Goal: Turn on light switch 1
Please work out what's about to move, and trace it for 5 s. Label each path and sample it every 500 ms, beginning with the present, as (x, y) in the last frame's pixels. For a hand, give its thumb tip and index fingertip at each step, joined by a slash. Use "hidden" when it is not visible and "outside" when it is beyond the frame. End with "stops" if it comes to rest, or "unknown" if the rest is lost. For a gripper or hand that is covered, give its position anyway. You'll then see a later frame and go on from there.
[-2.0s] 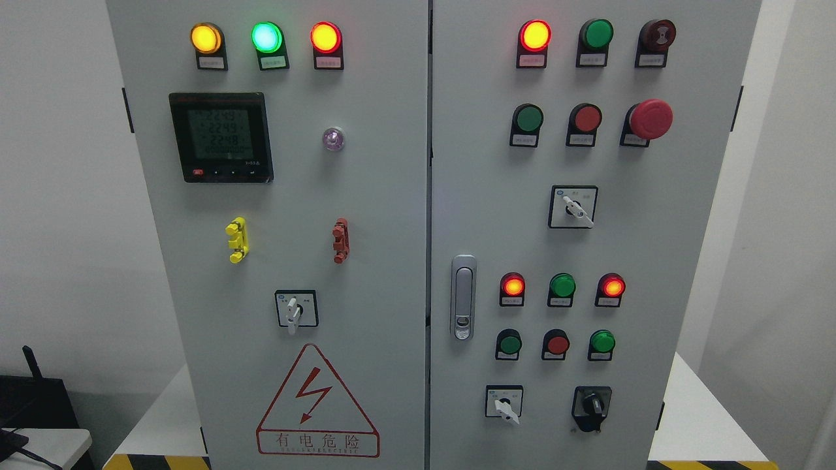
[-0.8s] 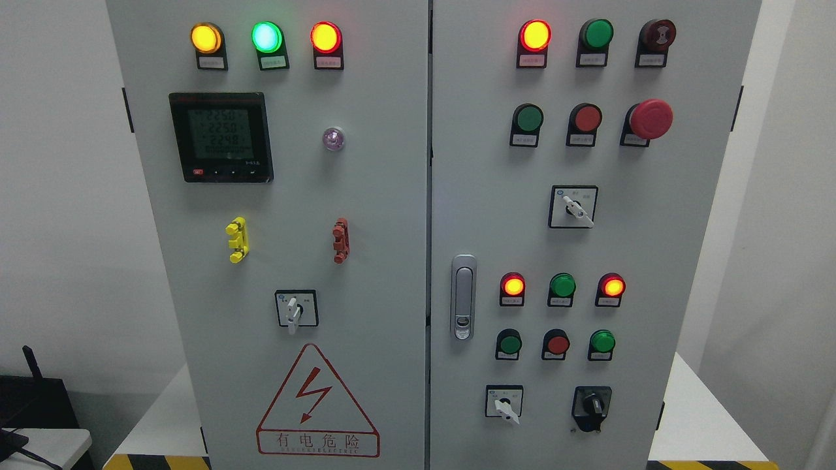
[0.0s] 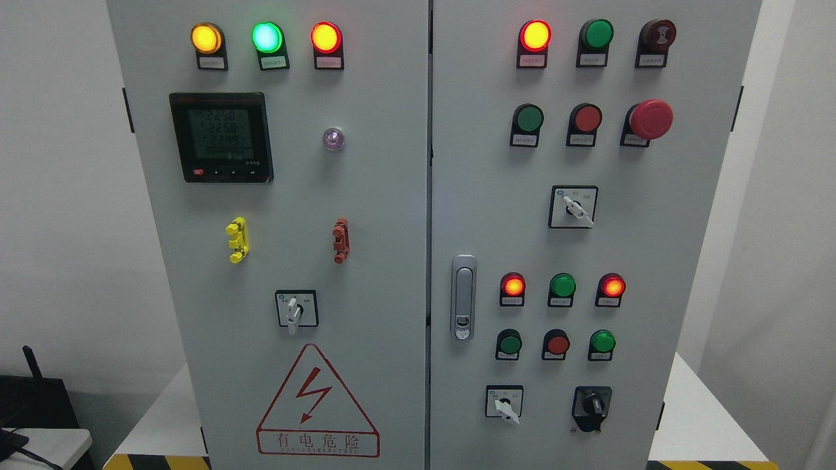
dark grey robot hand: outside outside outside outside outside outside outside (237, 422)/(243, 416) (268, 399)/(266, 399) (282, 378)/(277, 381) (282, 356)/(278, 362)

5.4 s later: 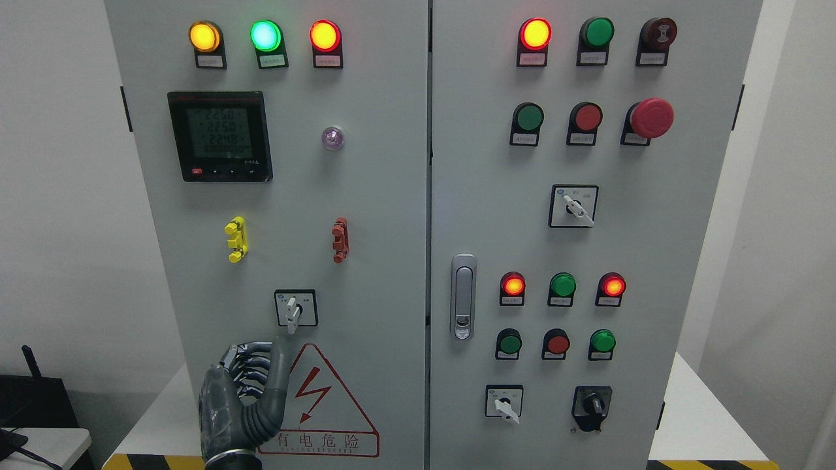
dark grey robot hand: (282, 338)/(278, 346) (286, 324)/(279, 337) (293, 321)/(282, 331) (297, 318)/(284, 326) (300, 316)/(286, 325) (301, 315)/(287, 325) (302, 312)/(287, 323) stops

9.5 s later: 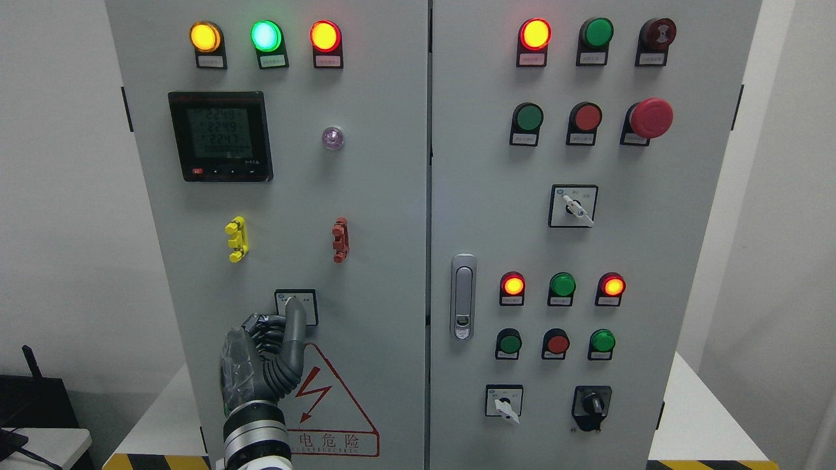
dark grey robot hand: (294, 298)/(286, 321) (293, 301)/(284, 318) (291, 303)/(280, 316) (287, 302)/(279, 318) (287, 303)/(278, 318) (290, 299)/(280, 316) (294, 300)/(282, 321) (295, 321)/(282, 343) (267, 425)/(282, 430) outside outside

